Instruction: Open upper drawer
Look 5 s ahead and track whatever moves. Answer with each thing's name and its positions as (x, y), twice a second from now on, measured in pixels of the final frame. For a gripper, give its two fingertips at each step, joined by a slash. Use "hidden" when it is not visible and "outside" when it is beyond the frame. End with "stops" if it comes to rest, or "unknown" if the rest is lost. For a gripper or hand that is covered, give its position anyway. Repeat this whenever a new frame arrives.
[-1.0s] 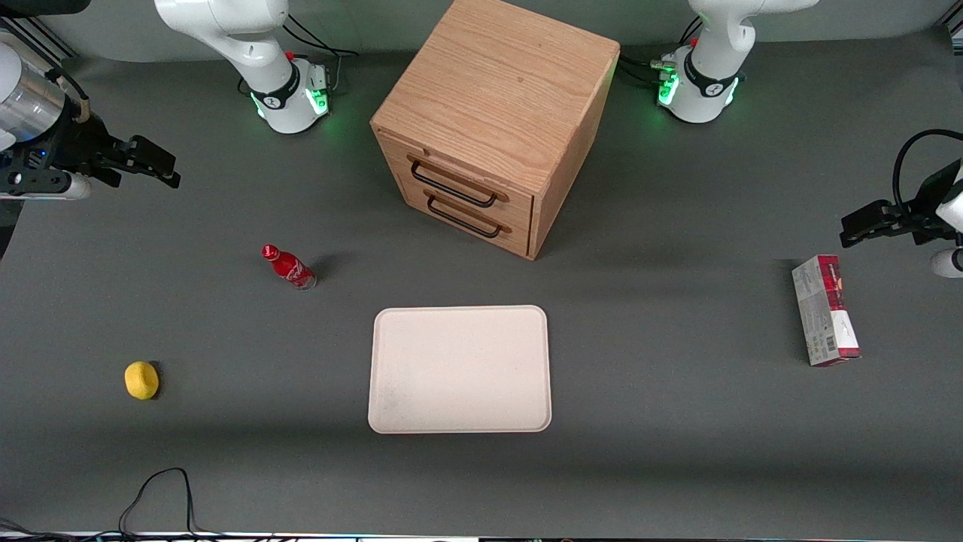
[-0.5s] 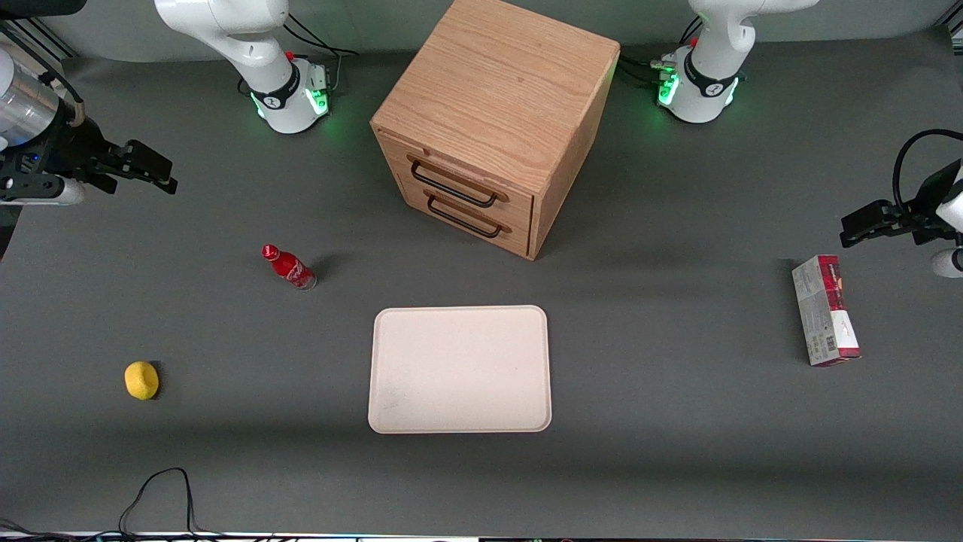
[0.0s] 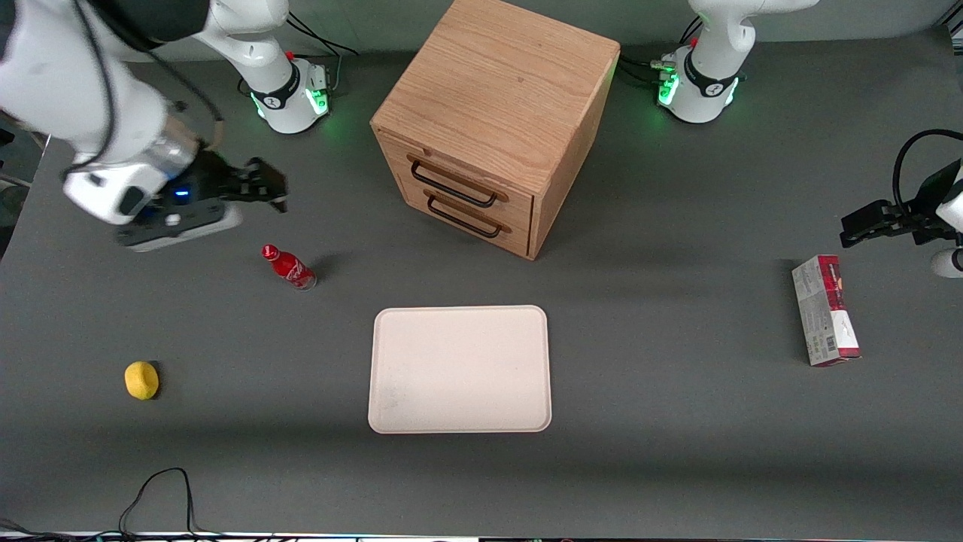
wooden upper drawer with black handle: (486, 122) (486, 122) (486, 122) (486, 122) (486, 122) (486, 122) (486, 122) (468, 155) (448, 192) (433, 221) (428, 230)
gripper: (226, 224)/(283, 207) (343, 187)/(389, 149) (388, 195)/(417, 149) (415, 218)/(438, 173) (426, 225)/(448, 181) (433, 231)/(453, 189) (431, 235)/(452, 193) (413, 268)/(435, 226) (380, 322)/(406, 281) (371, 334)/(399, 294) (356, 349)/(387, 308)

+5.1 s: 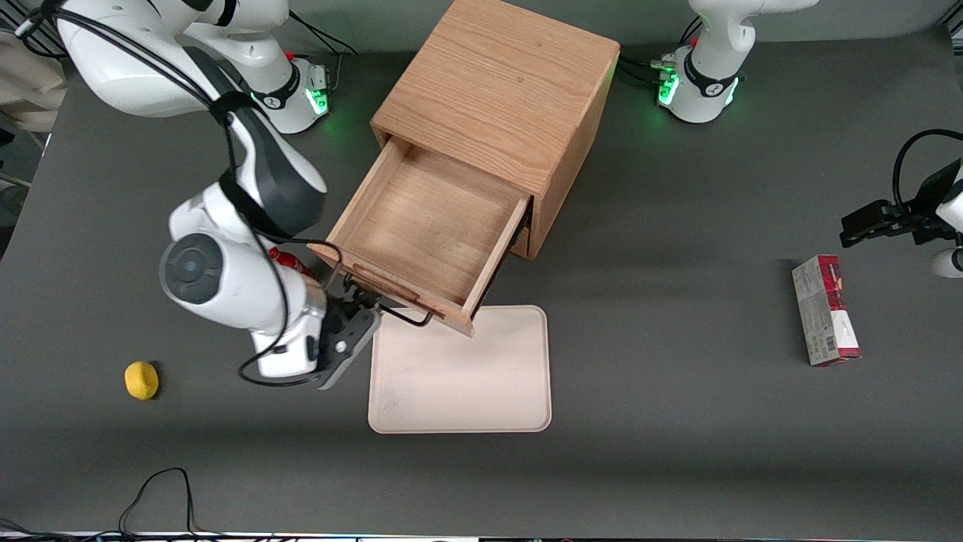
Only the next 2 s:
gripper: (345, 356)/(378, 315) (220, 344)/(269, 311) (155, 251)/(212, 239) (132, 208)/(188, 200) (140, 206)/(196, 200)

